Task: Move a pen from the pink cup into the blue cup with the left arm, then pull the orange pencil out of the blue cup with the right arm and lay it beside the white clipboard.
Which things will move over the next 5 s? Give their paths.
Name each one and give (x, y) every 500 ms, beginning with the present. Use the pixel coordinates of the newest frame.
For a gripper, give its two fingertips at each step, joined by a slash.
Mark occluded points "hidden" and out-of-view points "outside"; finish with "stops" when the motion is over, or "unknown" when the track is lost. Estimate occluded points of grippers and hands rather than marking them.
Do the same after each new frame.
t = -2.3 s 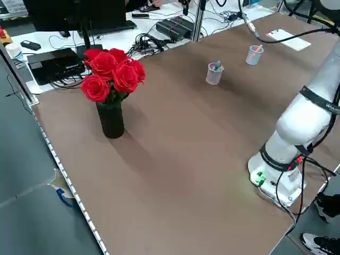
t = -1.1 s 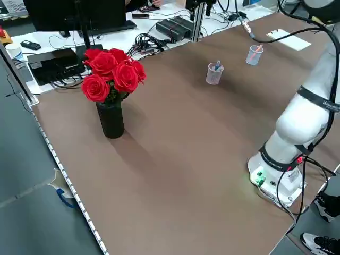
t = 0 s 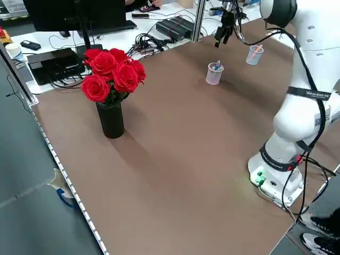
blue pen: (216, 71) (216, 71) (216, 71) (215, 71) (215, 71) (215, 70) (215, 70) (216, 66) (219, 59) (221, 53) (233, 44)
left gripper: (216, 47)/(225, 44) (216, 55)/(223, 53) (216, 63)/(222, 62) (217, 64)/(221, 63) (218, 65)/(221, 64) (217, 64)/(220, 64) (217, 63)/(220, 63) (218, 58)/(220, 58) (219, 50)/(221, 50) (220, 42)/(223, 42) (232, 34)/(234, 34)

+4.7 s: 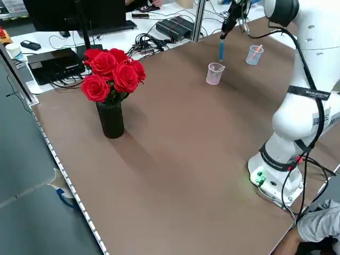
blue pen: (222, 50) (240, 40) (258, 31) (256, 39) (255, 47) (253, 52) (253, 53) stops
left gripper: (221, 39)/(223, 39) (239, 31)/(241, 30) (258, 22)/(260, 22) (256, 29)/(258, 29) (254, 37)/(256, 36) (247, 37)/(250, 36) (231, 28)/(237, 25) (215, 18)/(224, 14) (199, 12)/(211, 7) (191, 10)/(206, 5) (193, 10)/(209, 5)
right gripper: outside outside outside outside outside outside outside outside outside (269, 27)/(277, 33) (264, 34)/(272, 40)

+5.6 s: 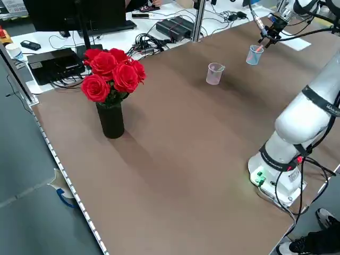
orange pencil: (256, 53) (256, 53) (256, 53) (256, 53) (256, 53) (256, 53) (256, 53) (256, 50) (258, 46) (260, 41) (268, 36)
right gripper: (259, 43)/(266, 48) (259, 44)/(265, 48) (259, 44)/(264, 48) (260, 45)/(264, 48) (260, 45)/(263, 48) (260, 45)/(263, 48) (260, 46)/(262, 48) (261, 43)/(263, 45) (263, 38)/(265, 40) (265, 33)/(267, 35) (273, 27)/(275, 29)

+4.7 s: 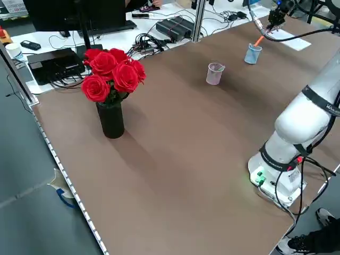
orange pencil: (260, 39) (274, 33) (283, 32) (285, 39) (281, 41) (278, 43) (276, 44) stops
right gripper: (266, 31)/(268, 33) (278, 24)/(280, 26) (285, 24)/(288, 24) (285, 31)/(287, 31) (279, 34)/(281, 34) (273, 37)/(275, 37) (269, 39)/(271, 40) (268, 40)/(270, 41) outside outside outside

